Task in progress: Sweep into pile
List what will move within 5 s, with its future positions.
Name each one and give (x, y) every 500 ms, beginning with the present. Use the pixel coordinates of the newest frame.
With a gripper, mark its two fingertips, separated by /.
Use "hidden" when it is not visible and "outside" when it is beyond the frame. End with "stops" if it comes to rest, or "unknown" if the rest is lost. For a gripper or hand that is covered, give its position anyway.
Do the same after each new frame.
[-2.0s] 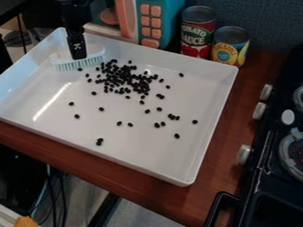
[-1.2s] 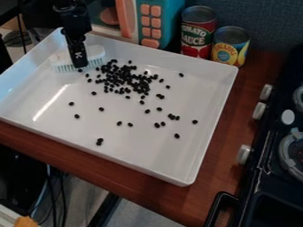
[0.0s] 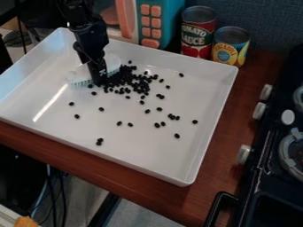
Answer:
white scrub brush: (94, 72) (105, 78) (118, 88) (128, 96) (140, 112) (135, 96) (118, 58) (101, 57) (98, 59) (113, 66) (124, 72)
white tray: (118, 100) (123, 105) (134, 113) stops
black beans: (131, 89) (138, 94) (148, 102) (153, 107) (160, 115) (162, 117) stops
black robot gripper: (101, 84)/(94, 73) (112, 90)/(105, 79) (125, 99)/(118, 87) (135, 108)/(127, 96) (148, 126)/(139, 112) (143, 109)/(134, 96) (126, 71)/(118, 59) (110, 68)/(101, 57) (107, 68)/(99, 58) (120, 75)/(113, 65) (131, 82)/(124, 71)

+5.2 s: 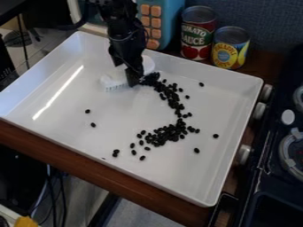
white scrub brush: (128, 74) (140, 85) (148, 93) (157, 101) (166, 109) (163, 89) (160, 69) (160, 64) (163, 69) (166, 65) (169, 68)
black beans: (164, 116) (166, 118) (169, 120) (171, 121) (174, 123) (175, 124) (175, 125) stops
black robot gripper: (135, 85)/(128, 73) (146, 97)/(139, 85) (155, 105)/(148, 93) (165, 114)/(157, 101) (174, 123)/(166, 110) (166, 103)/(163, 91) (159, 82)/(161, 72) (158, 77)/(162, 67) (161, 82)/(165, 71) (165, 79)/(168, 68) (167, 81)/(169, 70)

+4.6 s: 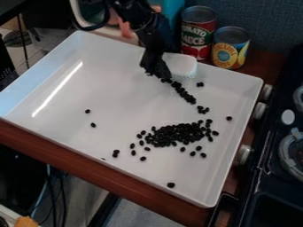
white scrub brush: (168, 64) (169, 68) (172, 82) (176, 91) (167, 80) (158, 69) (149, 58) (95, 66) (65, 89) (69, 102) (91, 116)
black robot gripper: (166, 79)/(169, 68) (168, 81)/(169, 71) (173, 97)/(174, 84) (178, 107)/(177, 94) (169, 96)/(168, 83) (159, 85)/(158, 72) (150, 74)/(148, 61) (100, 80)/(96, 67) (74, 99)/(69, 87) (80, 110)/(73, 98) (103, 125)/(94, 113)

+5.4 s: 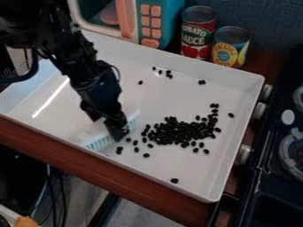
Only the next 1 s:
white scrub brush: (108, 128) (122, 129) (109, 87)
black robot gripper: (121, 138)/(112, 126) (136, 137)/(126, 124) (119, 94)/(110, 83)

